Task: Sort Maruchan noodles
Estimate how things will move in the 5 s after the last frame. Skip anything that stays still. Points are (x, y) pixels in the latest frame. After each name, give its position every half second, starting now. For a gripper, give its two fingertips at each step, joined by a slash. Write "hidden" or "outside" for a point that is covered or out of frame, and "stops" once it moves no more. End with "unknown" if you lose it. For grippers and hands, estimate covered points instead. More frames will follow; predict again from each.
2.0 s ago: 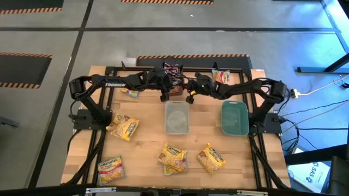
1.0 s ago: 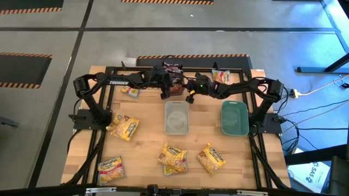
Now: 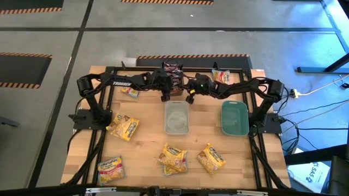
robot's left gripper: (172, 85)/(173, 90) (172, 82)/(174, 90) (163, 94)/(165, 102) (162, 126)/(161, 134) (162, 144)/(161, 153) (163, 156)/(161, 166) (162, 156)/(159, 165) (163, 153)/(162, 162) (164, 152)/(163, 161) stops
robot's right gripper: (182, 88)/(183, 87) (182, 87)/(185, 82) (185, 96)/(187, 90) (180, 129)/(179, 122) (182, 160)/(178, 149) (185, 178)/(180, 165) (185, 167)/(182, 157) (184, 160)/(182, 153) (183, 158)/(180, 150) (182, 160)/(179, 152) (181, 156)/(180, 154)

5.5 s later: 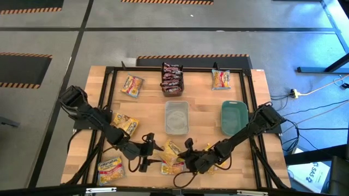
robot's left gripper: (164, 152)/(162, 161) (162, 151)/(161, 161) (155, 143)/(156, 151) (154, 144)/(155, 153) (159, 146)/(159, 155) (160, 146)/(160, 155) (160, 148)/(160, 157) (157, 146)/(157, 155) (168, 150)/(166, 159) (192, 152)/(191, 162) (204, 154)/(202, 163)
robot's right gripper: (178, 156)/(178, 156) (182, 162)/(182, 162) (188, 158)/(188, 150) (184, 157)/(184, 147) (181, 152)/(181, 149) (181, 150)/(181, 150) (180, 152)/(180, 152) (192, 152)/(192, 149) (213, 168)/(214, 164) (220, 167)/(220, 163) (219, 168)/(219, 163)

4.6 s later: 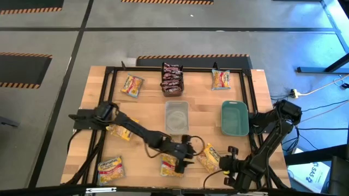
yellow Maruchan noodle packet: (211, 159) (210, 156) (207, 152) (206, 150) stops
robot's left gripper: (196, 153)/(194, 162) (204, 153)/(202, 162) (201, 152)/(199, 160) (201, 149)/(200, 158) (201, 149)/(200, 158) (201, 149)/(200, 158) (202, 149)/(200, 158) (193, 146)/(192, 154) (192, 142)/(191, 150) stops
robot's right gripper: (220, 167)/(220, 163) (218, 168)/(219, 164) (211, 149)/(212, 145) (217, 159)/(218, 154) (216, 157)/(223, 149) (215, 157)/(220, 151) (210, 154)/(216, 149) (207, 155)/(213, 150) stops

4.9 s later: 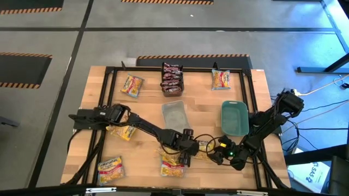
yellow Maruchan noodle packet: (204, 150) (206, 148) (206, 148) (203, 148) (199, 148) (195, 149) (193, 148) (192, 147) (187, 136) (179, 118) (172, 104)
robot's left gripper: (193, 144)/(192, 152) (195, 145)/(194, 153) (194, 145)/(193, 153) (193, 145)/(191, 154) (188, 146)/(186, 155) (188, 144)/(187, 154) (189, 137)/(189, 148) (189, 141)/(188, 152) (189, 144)/(188, 151) (178, 131)/(178, 136) (169, 107)/(171, 111)
robot's right gripper: (207, 155)/(212, 149) (204, 150)/(209, 145) (204, 148)/(207, 145) (204, 148)/(205, 146) (206, 152)/(207, 148) (201, 153)/(202, 148) (197, 152)/(198, 147) (194, 150)/(195, 145) (190, 149)/(191, 144) (192, 149)/(193, 138) (192, 125)/(196, 118)

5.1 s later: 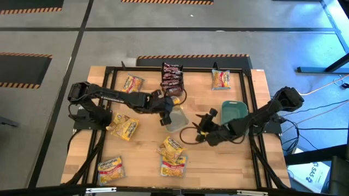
yellow Maruchan noodle packet: (172, 104) (171, 105) (173, 107) (174, 106) (174, 105) (174, 107) (174, 111) (174, 114) stops
robot's left gripper: (168, 105)/(170, 110) (165, 102)/(167, 106) (172, 105)/(173, 110) (173, 105)/(173, 109) (174, 103)/(174, 108) (173, 96)/(174, 103) (175, 98)/(175, 106) (176, 108)/(176, 116) (172, 108)/(172, 116) (173, 105)/(172, 113) (170, 101)/(169, 110)
robot's right gripper: (192, 122)/(195, 116) (192, 116)/(193, 113) (192, 118)/(193, 116) (195, 118)/(197, 115) (195, 119)/(196, 116) (195, 119)/(196, 116) (195, 119)/(196, 116) (195, 120)/(196, 117) (192, 119)/(193, 116) (181, 112)/(182, 109) (176, 110)/(177, 102)

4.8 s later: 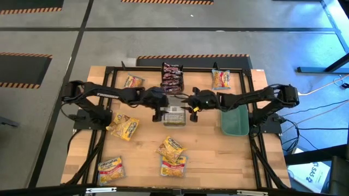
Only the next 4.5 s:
robot's left gripper: (169, 105)/(169, 112) (169, 100)/(169, 109) (169, 101)/(168, 110) (169, 102)/(169, 110) (169, 102)/(169, 110) (169, 102)/(169, 110) (169, 102)/(169, 110) (169, 102)/(169, 110) (169, 102)/(169, 110) (167, 98)/(168, 106)
robot's right gripper: (180, 108)/(181, 103) (174, 112)/(175, 101) (176, 114)/(178, 103) (175, 115)/(177, 105) (175, 111)/(175, 108) (176, 108)/(176, 108) (176, 105)/(176, 105) (177, 103)/(177, 103) (177, 108)/(179, 102) (175, 120)/(176, 110)

